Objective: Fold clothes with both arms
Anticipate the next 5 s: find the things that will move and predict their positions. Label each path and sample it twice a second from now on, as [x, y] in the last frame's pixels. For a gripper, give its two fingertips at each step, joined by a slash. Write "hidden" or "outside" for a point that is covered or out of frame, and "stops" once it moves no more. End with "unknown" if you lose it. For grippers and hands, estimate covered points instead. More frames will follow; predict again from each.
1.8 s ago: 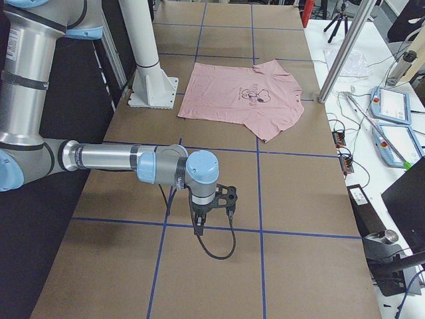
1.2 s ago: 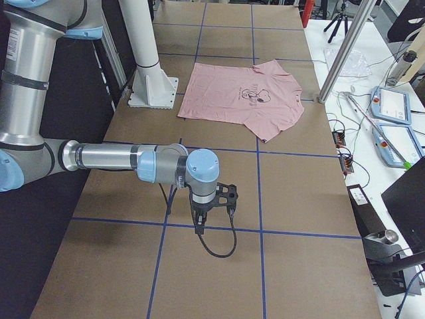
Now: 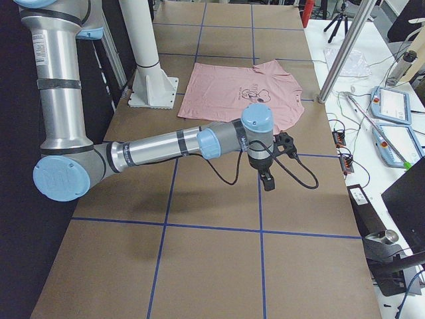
robot's left gripper: outside outside [273, 13]/[265, 17] [272, 25]/[265, 29] stops
robot's right gripper: [258, 168]/[267, 188] [270, 149]/[280, 168] [272, 125]/[276, 142] [273, 121]/[274, 134] [268, 130]/[268, 140] [266, 135]/[266, 143] [265, 139]/[265, 145] [267, 137]/[267, 138] [272, 124]/[272, 124] [273, 110]/[273, 110] [268, 109]/[268, 109]

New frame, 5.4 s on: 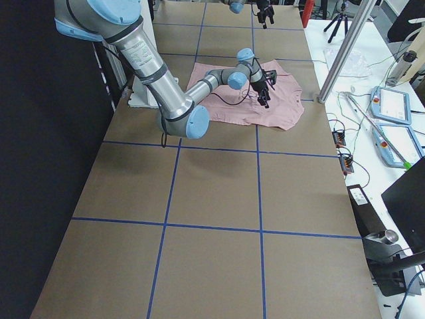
robot's left gripper: [272, 27]/[265, 32] [273, 34]/[269, 39] [273, 50]/[272, 54] [276, 58]/[276, 62] [275, 61]/[275, 65] [274, 64]/[274, 65] [276, 62]/[276, 62] [274, 59]/[274, 59] [270, 70]/[270, 70] [274, 76]/[274, 77] [268, 68]/[267, 73]
robot's right gripper: [269, 101]/[268, 108] [274, 96]/[274, 108] [273, 104]/[276, 118] [272, 107]/[275, 121] [272, 107]/[275, 122] [272, 108]/[275, 122] [272, 108]/[275, 122] [272, 107]/[275, 122] [272, 107]/[275, 121] [271, 107]/[274, 121] [265, 99]/[267, 113]

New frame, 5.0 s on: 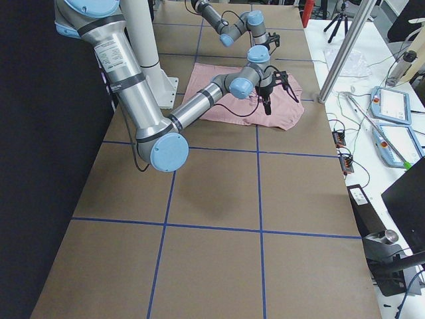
robot's left gripper: [267, 66]/[266, 72] [250, 55]/[247, 61] [227, 52]/[224, 57] [209, 59]/[208, 63] [201, 62]/[200, 66] [198, 64]/[197, 67] [197, 64]/[196, 67] stops
robot's right gripper: [263, 98]/[265, 112] [231, 89]/[230, 103] [196, 92]/[192, 105] [187, 94]/[182, 106] [187, 94]/[182, 106] [187, 94]/[182, 107] [187, 95]/[182, 107] [186, 95]/[182, 107] [186, 95]/[181, 108] [186, 96]/[181, 108] [184, 106]/[179, 113]

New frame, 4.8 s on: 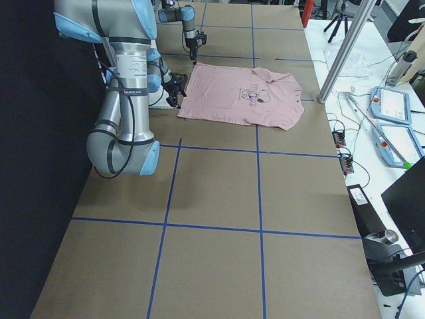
pink T-shirt: [242, 96] [242, 96] [242, 96] [242, 96] [242, 96] [242, 96] [242, 96] [242, 96] [241, 95] [234, 93] [227, 92]
robot's left gripper: [195, 66]/[195, 66] [195, 66]/[195, 66] [194, 66]/[194, 67] [194, 67]/[194, 67] [194, 67]/[194, 67] [194, 67]/[194, 67] [194, 66]/[194, 67] [194, 66]/[194, 66] [192, 63]/[192, 63] [184, 46]/[184, 46] [181, 31]/[181, 31]
robot's right gripper: [185, 100]/[180, 110] [182, 110]/[178, 116] [180, 113]/[175, 119] [179, 114]/[176, 119] [180, 115]/[177, 119] [180, 115]/[177, 119] [180, 116]/[178, 118] [179, 116]/[179, 117] [182, 114]/[182, 114] [177, 96]/[176, 96] [172, 86]/[172, 86]

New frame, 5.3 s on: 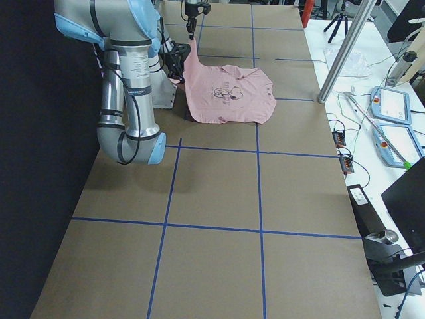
pink T-shirt: [222, 91] [229, 92] [235, 92] [240, 93] stops
robot's left gripper: [192, 41]/[192, 41] [217, 47]/[217, 47] [236, 46]/[236, 46] [251, 54]/[251, 54] [261, 62]/[260, 64] [262, 54]/[258, 62] [248, 49]/[244, 56] [226, 59]/[224, 64] [219, 66]/[218, 69] stops
robot's right gripper: [184, 83]/[184, 83] [213, 85]/[213, 85] [235, 95]/[235, 95] [255, 107]/[255, 107] [271, 123]/[270, 125] [272, 115]/[270, 126] [265, 109]/[264, 121] [257, 104]/[257, 116] stops

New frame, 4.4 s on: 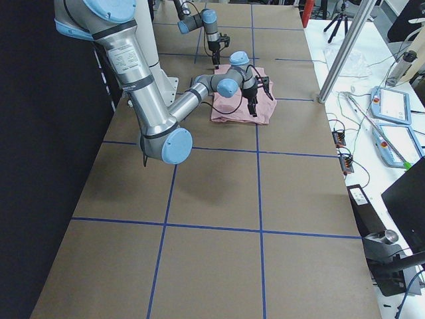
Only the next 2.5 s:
pink T-shirt: [243, 94] [243, 93] [242, 91] [250, 87] [259, 84] [268, 80]
robot's left gripper: [218, 68]/[217, 71] [217, 69]/[217, 69] [231, 63]/[231, 63] [261, 57]/[261, 57] [285, 58]/[285, 58] [286, 52]/[286, 54]

